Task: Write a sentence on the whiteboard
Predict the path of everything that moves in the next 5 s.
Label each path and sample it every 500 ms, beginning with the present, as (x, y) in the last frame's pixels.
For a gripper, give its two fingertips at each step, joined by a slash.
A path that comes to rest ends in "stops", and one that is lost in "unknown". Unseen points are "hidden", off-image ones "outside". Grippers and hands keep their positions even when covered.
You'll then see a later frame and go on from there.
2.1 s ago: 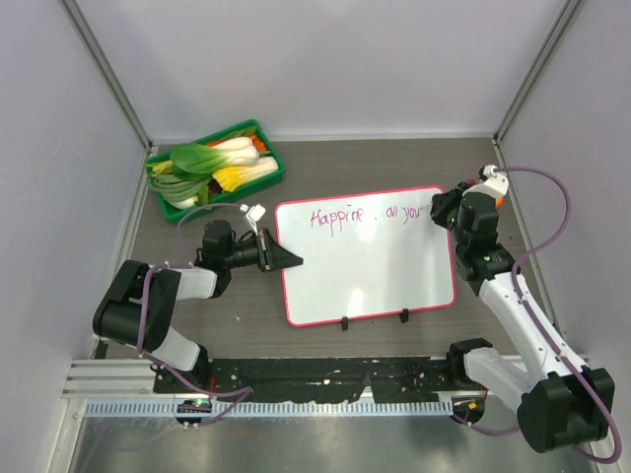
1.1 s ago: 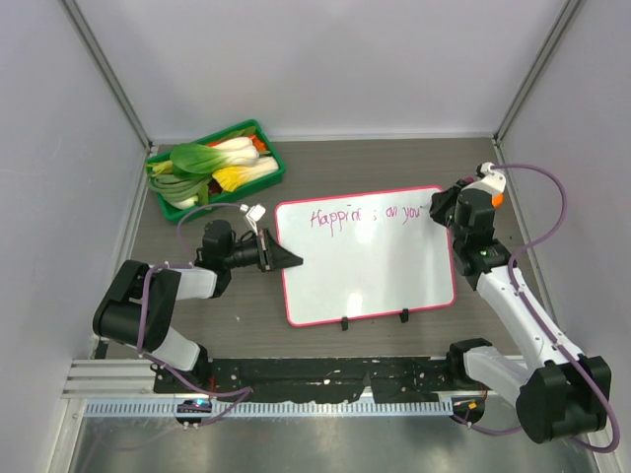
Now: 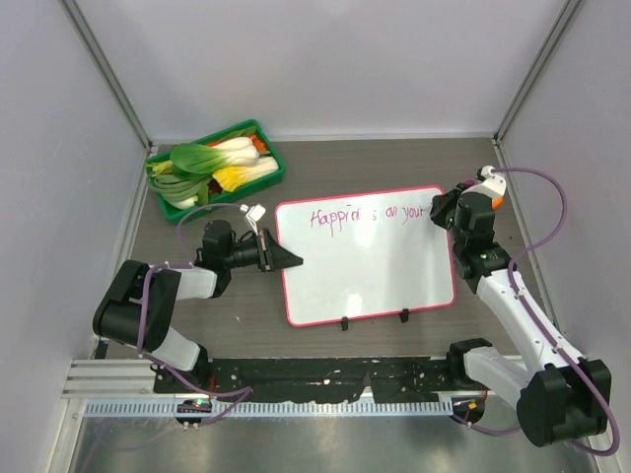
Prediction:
white marker with magenta cap: (447, 196) (450, 192) (451, 192) (452, 195) (458, 193) (455, 194) (439, 196) (400, 200) (365, 209) (352, 218) (343, 226)
robot's right gripper: (438, 199)/(441, 201) (440, 195)/(443, 196) (441, 195)/(444, 196) (442, 198)/(445, 200) (448, 195)/(451, 196) (443, 195)/(446, 197) (435, 199)/(438, 200) (387, 203)/(390, 203) (347, 214)/(351, 214) (343, 221)/(346, 220) (331, 232)/(334, 231)

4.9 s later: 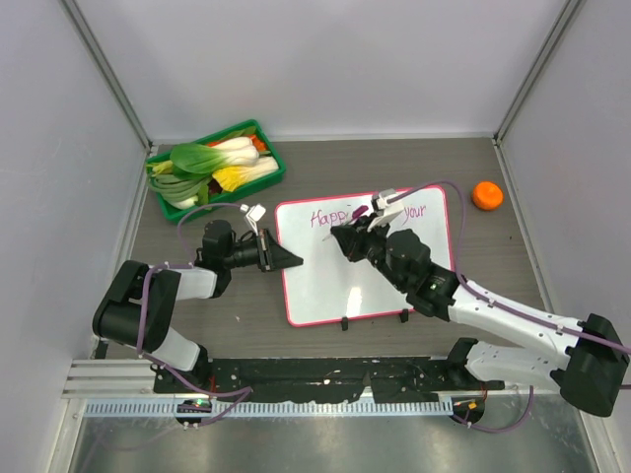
white marker with magenta cap: (345, 224) (337, 231) (335, 230) (333, 230) (333, 234) (334, 241) (335, 240) (335, 236) (334, 230) stops
robot's right gripper: (334, 228)/(337, 227) (328, 235)/(331, 235) (325, 233)/(328, 232) (325, 234)/(328, 233) (324, 237)/(327, 237) (326, 246)/(329, 246) (326, 248)/(329, 247) (324, 234)/(327, 234) (327, 232)/(330, 231) (329, 232)/(332, 231) (331, 235)/(334, 235)

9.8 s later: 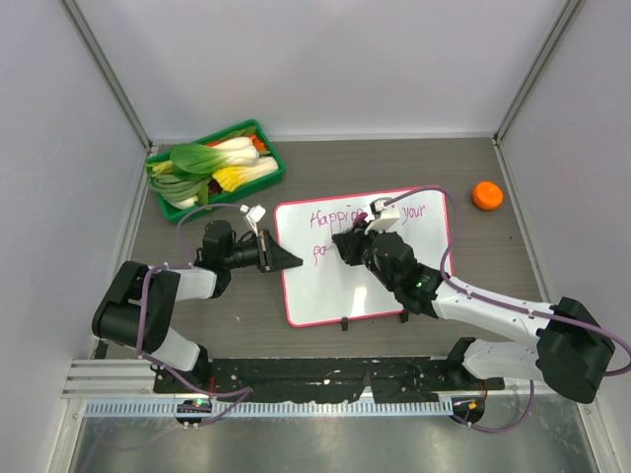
robot's right gripper: (337, 236)/(340, 236) (339, 239)/(341, 239) (341, 235)/(344, 235) (339, 232)/(342, 232) (340, 233)/(343, 233) (344, 233)/(347, 233) (349, 230)/(352, 230) (344, 230)/(347, 230) (343, 232)/(346, 232) (342, 238)/(345, 238) (346, 239)/(349, 239)

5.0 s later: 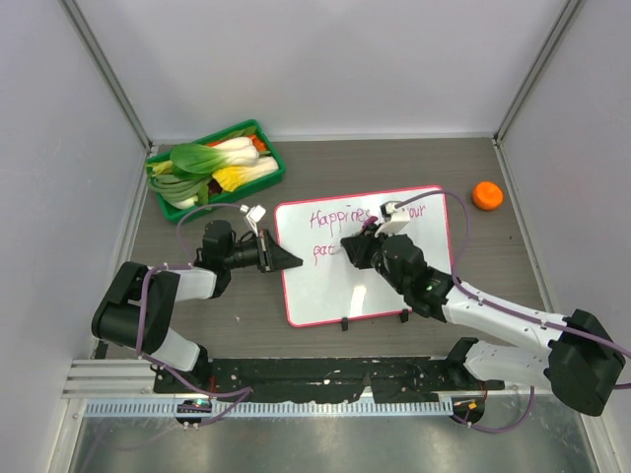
white marker with magenta cap: (355, 235) (358, 225) (360, 219) (360, 219) (360, 222) (360, 228) (361, 233) (361, 231) (363, 228) stops
robot's right gripper: (345, 240)/(348, 239) (348, 235)/(350, 234) (351, 223)/(354, 222) (351, 223)/(354, 223) (351, 226)/(354, 226) (352, 233)/(355, 233) (352, 238)/(354, 238) (353, 237)/(355, 237) (353, 233)/(356, 232) (355, 230)/(358, 230) (357, 235)/(360, 235)

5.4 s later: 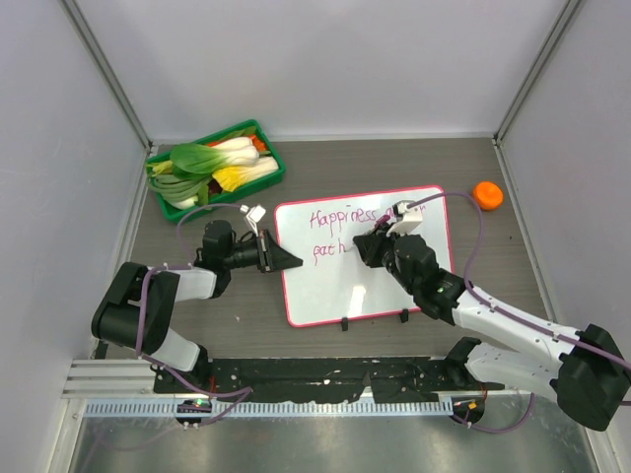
white marker with magenta cap: (367, 233) (373, 226) (377, 224) (376, 224) (371, 228) (371, 230) (380, 231) (389, 245) (393, 275) (398, 302) (405, 320)
robot's left gripper: (300, 263)/(301, 263) (300, 263)/(301, 263) (300, 263)/(301, 263) (300, 263)/(301, 263) (300, 263)/(301, 263) (300, 263)/(301, 263) (300, 263)/(301, 263) (289, 264)/(300, 265) (265, 254)/(286, 258) (250, 249)/(274, 249) (250, 237)/(275, 234)
robot's right gripper: (358, 238)/(361, 237) (362, 228)/(365, 228) (366, 227)/(369, 227) (366, 227)/(369, 227) (361, 233)/(364, 232) (362, 234)/(365, 234) (368, 233)/(371, 232) (377, 249)/(380, 249) (382, 277)/(384, 277) (391, 314)/(393, 315) (392, 319)/(405, 330)

